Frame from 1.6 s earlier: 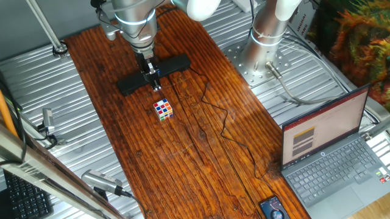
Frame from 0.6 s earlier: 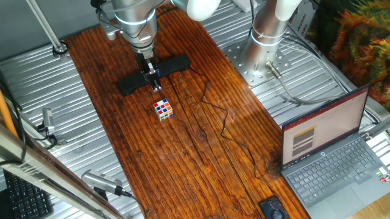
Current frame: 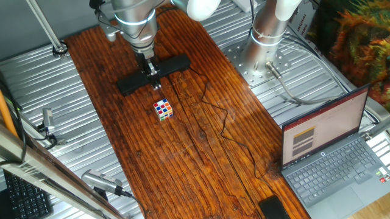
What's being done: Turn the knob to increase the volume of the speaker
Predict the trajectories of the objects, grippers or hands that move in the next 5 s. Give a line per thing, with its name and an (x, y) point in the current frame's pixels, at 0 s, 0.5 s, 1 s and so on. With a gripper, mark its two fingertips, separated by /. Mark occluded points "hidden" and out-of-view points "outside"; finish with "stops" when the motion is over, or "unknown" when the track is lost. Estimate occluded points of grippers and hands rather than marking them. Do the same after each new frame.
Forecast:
black two-finger gripper: (157, 89)/(149, 74) (155, 87)/(150, 76) (154, 84)/(151, 78) (153, 82)/(151, 79) (153, 81)/(151, 79) (153, 80)/(152, 78) (154, 78)/(153, 76) (157, 75)/(155, 73) (160, 70)/(158, 68) (163, 64)/(161, 62) (161, 66)/(159, 64)

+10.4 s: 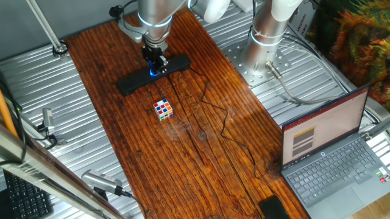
black two-finger gripper: (160, 74)/(151, 66) (160, 73)/(150, 67) (161, 71)/(149, 68) (161, 70)/(148, 70) (162, 69)/(148, 71) stops

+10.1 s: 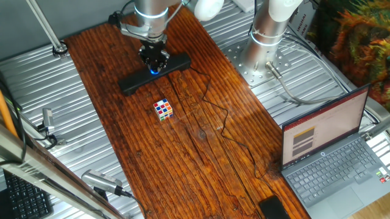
black two-finger gripper: (158, 71)/(151, 68) (157, 71)/(151, 68) (157, 71)/(151, 67) (157, 71)/(151, 67) (159, 71)/(149, 66) (160, 71)/(148, 65) (161, 70)/(146, 64) (160, 68)/(144, 62) (159, 65)/(143, 60) (159, 63)/(143, 61) (160, 60)/(144, 64)

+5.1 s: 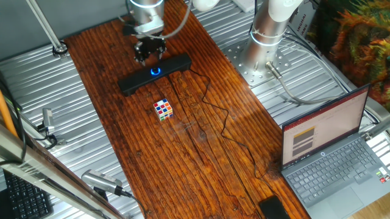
black two-finger gripper: (160, 59)/(144, 65) (158, 57)/(149, 67) (155, 55)/(154, 67) (156, 56)/(154, 68) stops

